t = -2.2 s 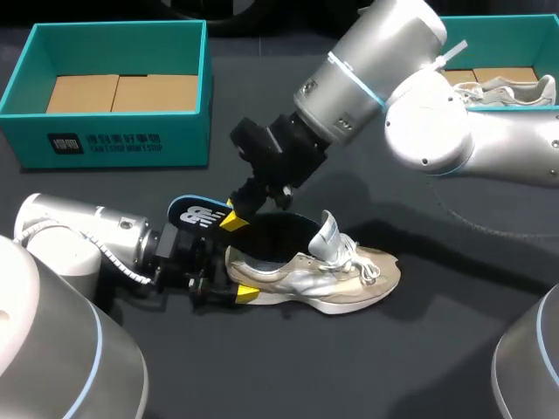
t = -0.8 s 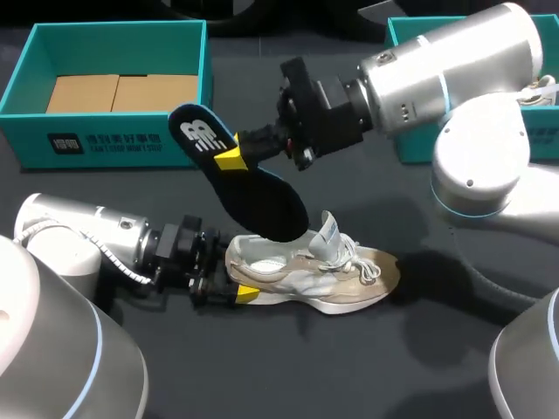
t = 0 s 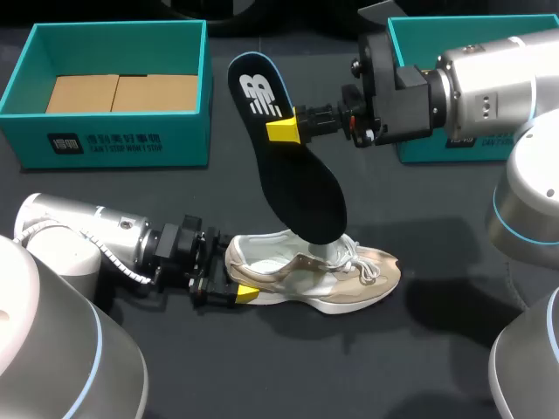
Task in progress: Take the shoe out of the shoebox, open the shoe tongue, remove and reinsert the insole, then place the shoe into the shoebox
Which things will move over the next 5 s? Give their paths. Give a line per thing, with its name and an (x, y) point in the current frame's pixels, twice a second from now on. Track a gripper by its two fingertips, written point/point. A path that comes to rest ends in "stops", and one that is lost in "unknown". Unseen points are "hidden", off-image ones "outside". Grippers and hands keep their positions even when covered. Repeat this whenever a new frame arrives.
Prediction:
black and blue insole: (287, 151) (314, 164) (340, 177) (360, 184) (363, 186) stops
robot's left gripper: (264, 257)/(258, 292) (263, 257)/(258, 292) (263, 257)/(258, 292) (263, 257)/(258, 292) (263, 258)/(257, 295) (248, 256)/(241, 293) (229, 245)/(218, 282) (230, 246)/(218, 285) (236, 239)/(223, 278) (236, 235)/(231, 274) (243, 236)/(237, 276)
robot's right gripper: (267, 132)/(267, 131) (296, 144)/(296, 142) (324, 154)/(324, 153) (344, 162)/(344, 161) stops

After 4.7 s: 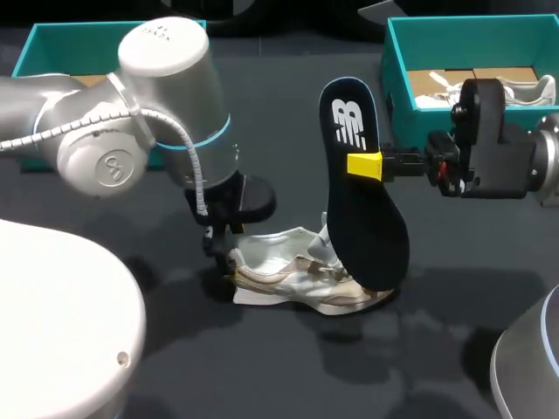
beige and white sneaker: (312, 273) (312, 273) (312, 273) (312, 273) (311, 273) (307, 271) (298, 270) (286, 266) (275, 256) (270, 264) (276, 277)
robot's left gripper: (237, 236)/(233, 276) (254, 228)/(247, 269) (273, 215)/(267, 256) (288, 221)/(286, 258) (293, 240)/(293, 258) (292, 252)/(292, 253) (284, 242)/(283, 243) (285, 245)/(283, 246) (280, 229)/(279, 230) (281, 239)/(279, 239) (289, 251)/(287, 251)

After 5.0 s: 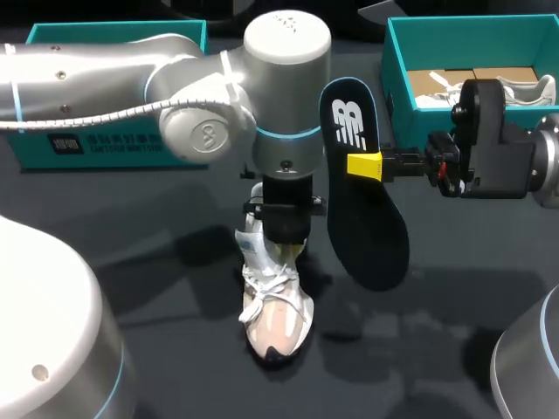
black and blue insole: (363, 187) (363, 187) (363, 187) (363, 187) (363, 187) (369, 179) (379, 162) (389, 127) (384, 112) (369, 112) (354, 112)
robot's left gripper: (289, 251)/(287, 251) (301, 258)/(291, 257) (339, 227)/(294, 232) (325, 176)/(277, 192) (317, 145)/(276, 172) (307, 121)/(279, 157) (299, 90)/(288, 132) (291, 87)/(289, 130) (291, 87)/(288, 130) (305, 89)/(301, 130) (312, 80)/(308, 123)
robot's right gripper: (346, 164)/(346, 163) (346, 164)/(346, 163) (346, 164)/(346, 163) (346, 164)/(346, 163) (346, 164)/(346, 163) (346, 164)/(346, 163) (371, 133)/(370, 132) (375, 100)/(374, 100) (373, 77)/(372, 78) (355, 76)/(355, 78) (338, 73)/(338, 75)

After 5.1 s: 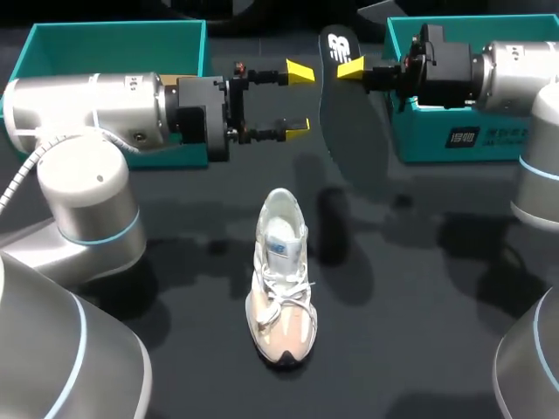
black and blue insole: (351, 112) (345, 113) (340, 115) (334, 116) (329, 118) (302, 123) (280, 127) (273, 123) (266, 113) (259, 103) (249, 89)
robot's left gripper: (313, 81)/(309, 124) (327, 97)/(323, 122) (331, 102)/(327, 118) (332, 107)/(331, 112) (330, 110)/(329, 112) (296, 116)/(296, 118) (279, 123)/(278, 125) (264, 117)/(264, 120) (255, 118)/(255, 121) (255, 113)/(255, 117) (247, 101)/(247, 104)
robot's right gripper: (337, 73)/(337, 76) (326, 86)/(326, 89) (321, 83)/(322, 86) (318, 85)/(319, 87) (320, 78)/(321, 90) (347, 74)/(342, 116) stops

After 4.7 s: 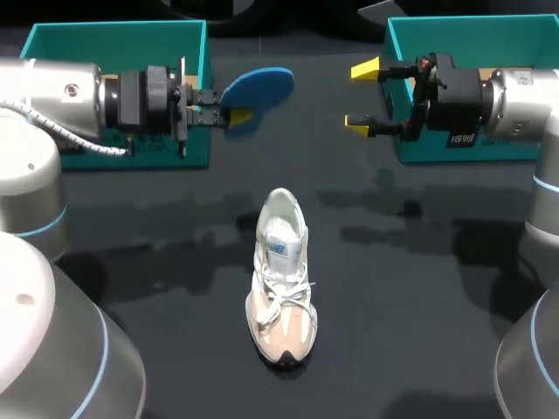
black and blue insole: (256, 99) (244, 83) (248, 77) (253, 80) (257, 84) (256, 90) (262, 104) (269, 122) (277, 132) stops
robot's left gripper: (253, 110)/(253, 113) (243, 99)/(244, 102) (252, 91)/(252, 93) (259, 89)/(259, 90) (262, 87)/(262, 86) (260, 87)/(260, 86) (266, 94)/(266, 92) (271, 112)/(271, 110) (279, 121)/(279, 118) stops
robot's right gripper: (350, 76)/(345, 118) (350, 76)/(345, 118) (350, 76)/(345, 118) (350, 76)/(345, 118) (350, 76)/(345, 118) (350, 76)/(345, 118) (350, 76)/(345, 118) (350, 76)/(345, 118) (343, 76)/(347, 115) (320, 41)/(344, 84) (290, 28)/(335, 65)

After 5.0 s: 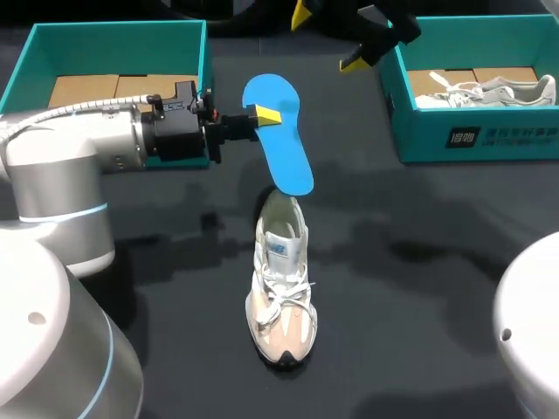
black and blue insole: (278, 133) (278, 133) (278, 133) (278, 133) (278, 133) (278, 133) (278, 133) (278, 133) (278, 133) (273, 126) (263, 108)
robot's left gripper: (280, 121)/(280, 119) (280, 121)/(280, 119) (280, 121)/(280, 119) (280, 121)/(280, 119) (280, 121)/(280, 119) (280, 121)/(280, 119) (280, 121)/(280, 119) (280, 121)/(280, 119) (280, 121)/(280, 119) (278, 116)/(278, 114) (267, 99)/(267, 99)
robot's right gripper: (290, 28)/(335, 65) (239, 34)/(299, 57) (214, 44)/(279, 54) (209, 56)/(273, 53) (223, 56)/(286, 63) (244, 55)/(304, 75) (259, 71)/(314, 99) (277, 80)/(322, 117) (288, 77)/(318, 122) (299, 78)/(313, 126) (312, 79)/(313, 129)

